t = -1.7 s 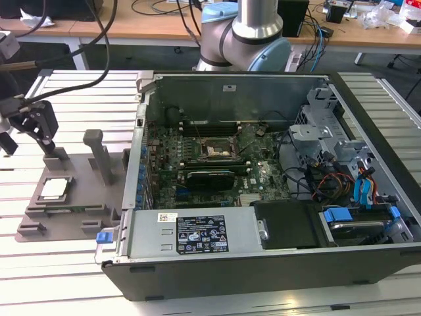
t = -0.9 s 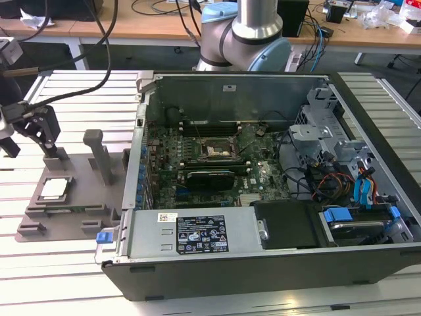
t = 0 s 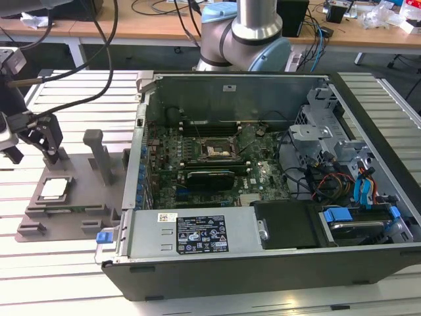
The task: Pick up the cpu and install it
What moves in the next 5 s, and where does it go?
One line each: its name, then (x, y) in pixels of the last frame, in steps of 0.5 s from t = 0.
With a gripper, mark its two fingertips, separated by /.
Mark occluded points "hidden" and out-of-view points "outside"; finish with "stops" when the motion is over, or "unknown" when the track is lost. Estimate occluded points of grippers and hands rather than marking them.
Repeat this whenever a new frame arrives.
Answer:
gripper: (57, 163)/(25, 162) (58, 165)/(26, 165) (60, 168)/(28, 168) (60, 169)/(29, 169) (62, 171)/(30, 171) (62, 173)/(31, 173) (63, 174)/(32, 174) (64, 176)/(33, 176) (65, 177)/(34, 177) (65, 178)/(35, 178) (66, 181)/(35, 181)

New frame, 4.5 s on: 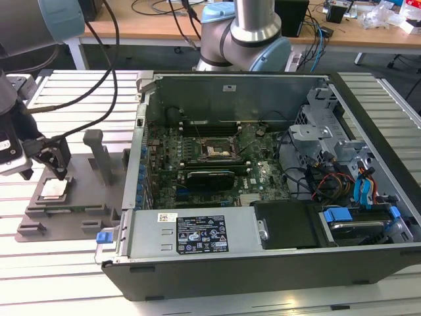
gripper: (65, 178)/(35, 178) (66, 181)/(35, 181) (68, 184)/(37, 186) (70, 187)/(39, 188) (71, 189)/(41, 190) stops

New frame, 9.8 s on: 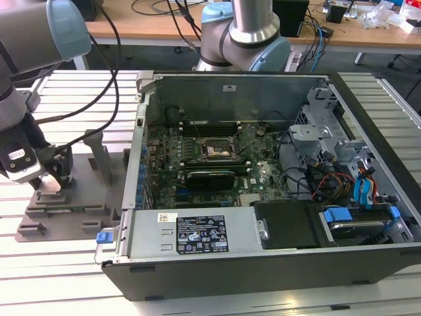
square silver CPU: (51, 184) (50, 183) (49, 182) (47, 180) (46, 179) (45, 178) (44, 177) (43, 176) (42, 175) (41, 173) (40, 172)
gripper: (67, 186)/(44, 188) (66, 185)/(44, 187) (65, 183)/(42, 185) (64, 182)/(41, 183) (63, 180)/(40, 182) (63, 179)/(39, 181) (62, 178)/(38, 180) (61, 177)/(38, 179) (61, 176)/(37, 178) (60, 175)/(36, 177) (59, 173)/(35, 175)

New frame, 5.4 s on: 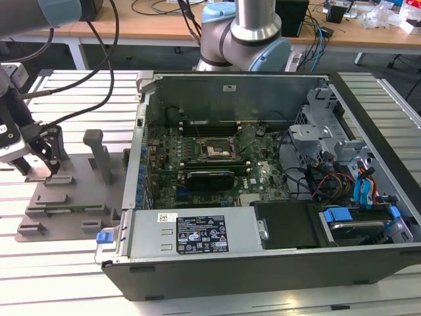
square silver CPU: (39, 171) (38, 169) (36, 168) (35, 166) (34, 165) (33, 163) (31, 161) (30, 160) (29, 158) (27, 156) (26, 153)
gripper: (58, 172)/(34, 174) (57, 170)/(32, 172) (56, 169)/(31, 171) (55, 168)/(30, 170) (54, 166)/(29, 168) (53, 165)/(28, 166) (52, 162)/(26, 164) (51, 161)/(25, 163) (50, 160)/(24, 161) (49, 157)/(22, 159) (47, 154)/(20, 156)

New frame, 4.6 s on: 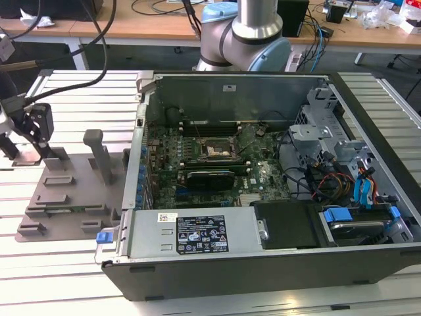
square silver CPU: (27, 155) (25, 153) (23, 150) (22, 147) (20, 144) (15, 138) (11, 131) (6, 125) (2, 119) (0, 115) (1, 113)
gripper: (48, 156)/(22, 158) (46, 154)/(20, 155) (45, 152)/(18, 153) (43, 149)/(16, 150) (41, 146)/(14, 147) (39, 143)/(11, 144) (36, 138)/(7, 139) (30, 127)/outside (27, 123)/outside (24, 119)/outside (24, 118)/outside

